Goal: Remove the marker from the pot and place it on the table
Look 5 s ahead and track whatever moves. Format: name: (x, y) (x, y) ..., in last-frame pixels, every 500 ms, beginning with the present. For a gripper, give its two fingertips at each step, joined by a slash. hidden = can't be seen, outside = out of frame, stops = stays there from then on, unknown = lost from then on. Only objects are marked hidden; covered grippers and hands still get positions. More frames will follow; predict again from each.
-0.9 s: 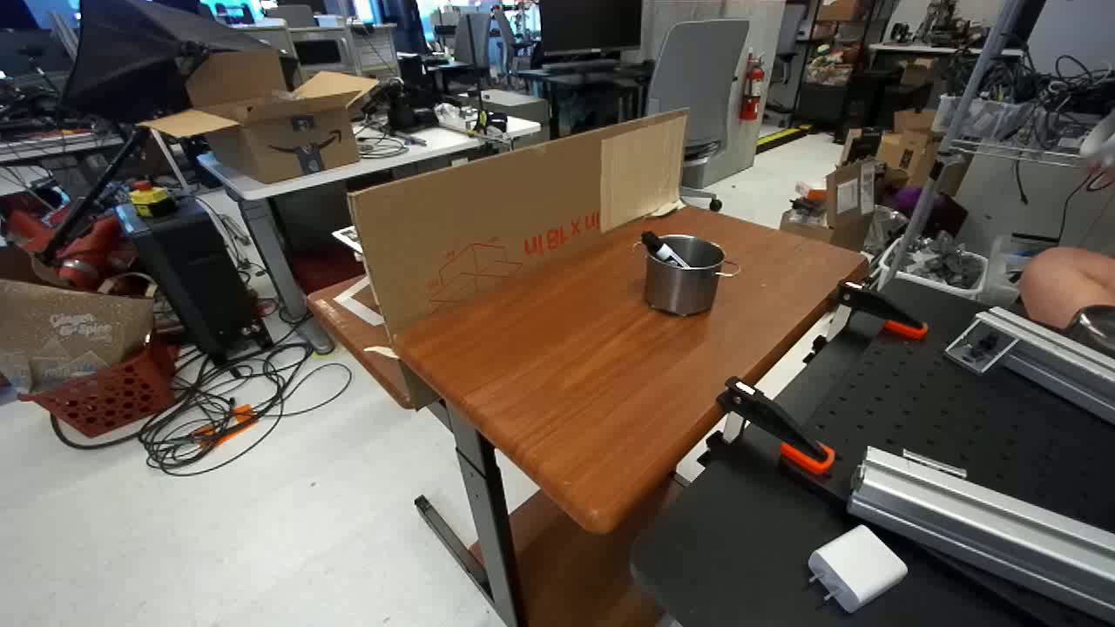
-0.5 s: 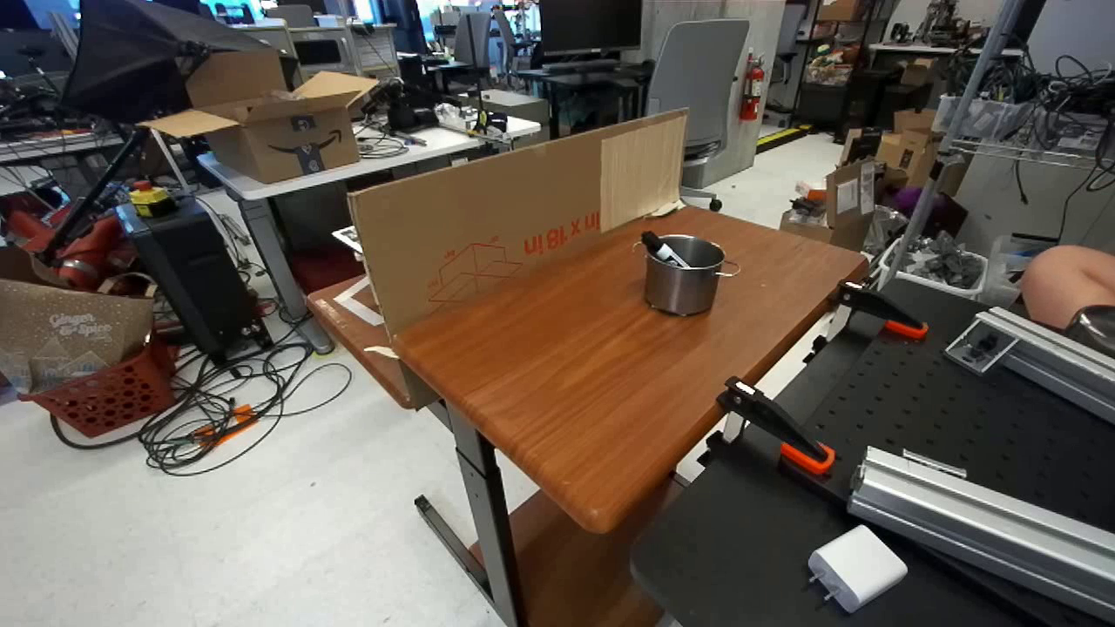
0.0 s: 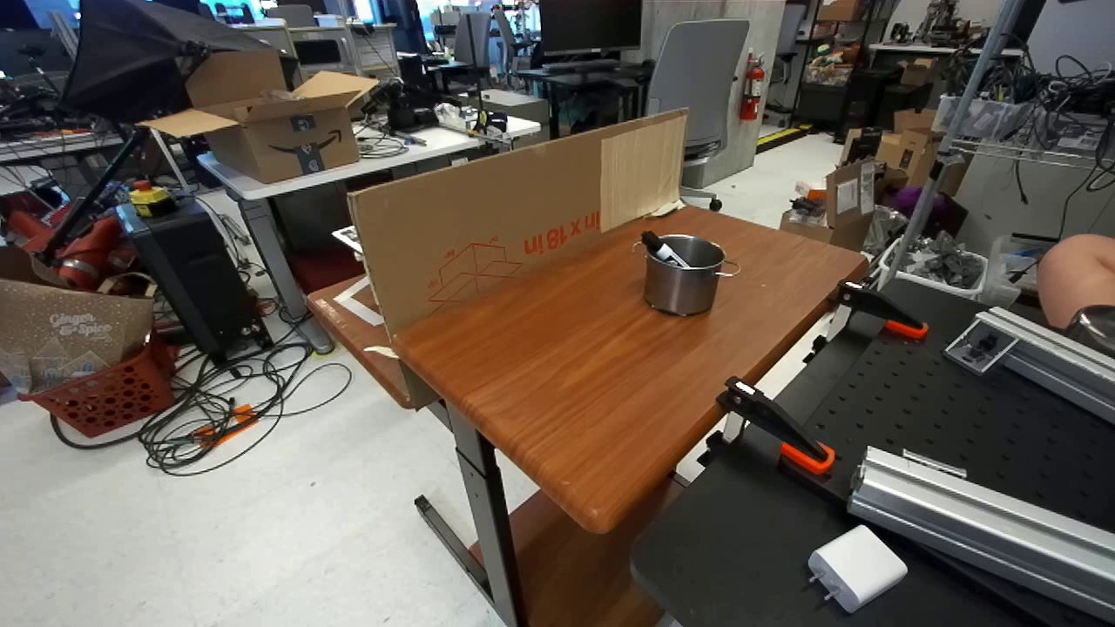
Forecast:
gripper: outside (971, 35)/(937, 47) (828, 78)/(805, 117) (734, 92)/(714, 131) (682, 168)/(674, 204) (652, 181)/(652, 210) (654, 206)/(658, 231) (651, 227)/(658, 251) (652, 237)/(655, 246) (644, 238)/(646, 244) (642, 221)/(644, 227)

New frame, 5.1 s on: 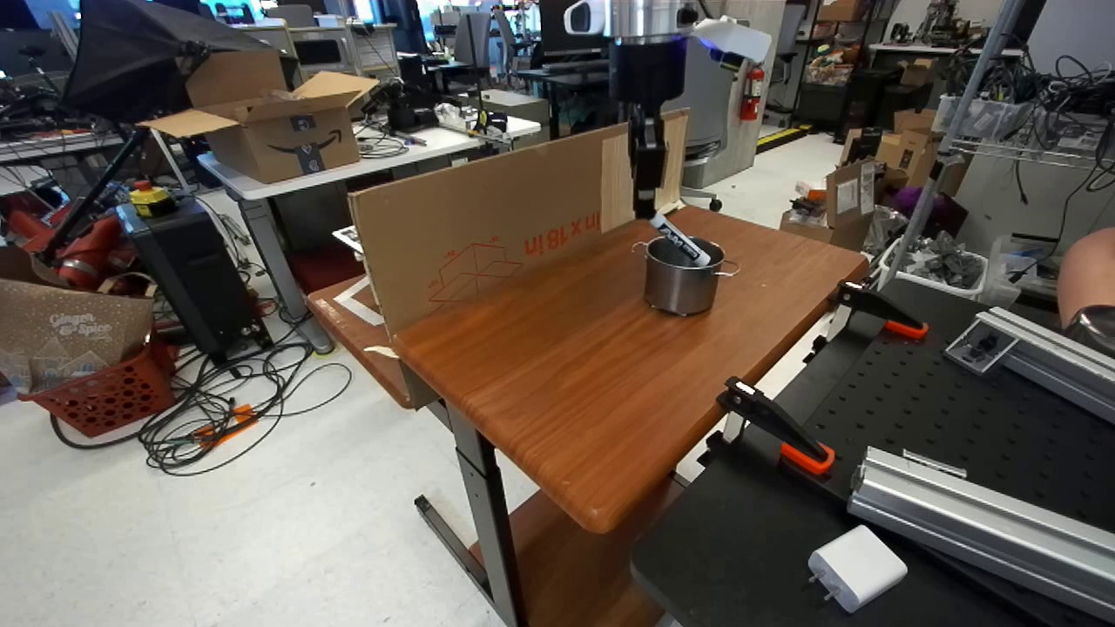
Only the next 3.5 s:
white marker with black cap: (674, 237) (671, 178) (640, 226) (616, 269) (596, 308) (591, 321) stops
gripper: (643, 210)/(645, 216) (639, 140)/(640, 145) (602, 185)/(603, 192) (575, 253)/(575, 260) (553, 295)/(551, 303) (554, 319)/(552, 327) (555, 318)/(552, 334) (554, 298)/(545, 335)

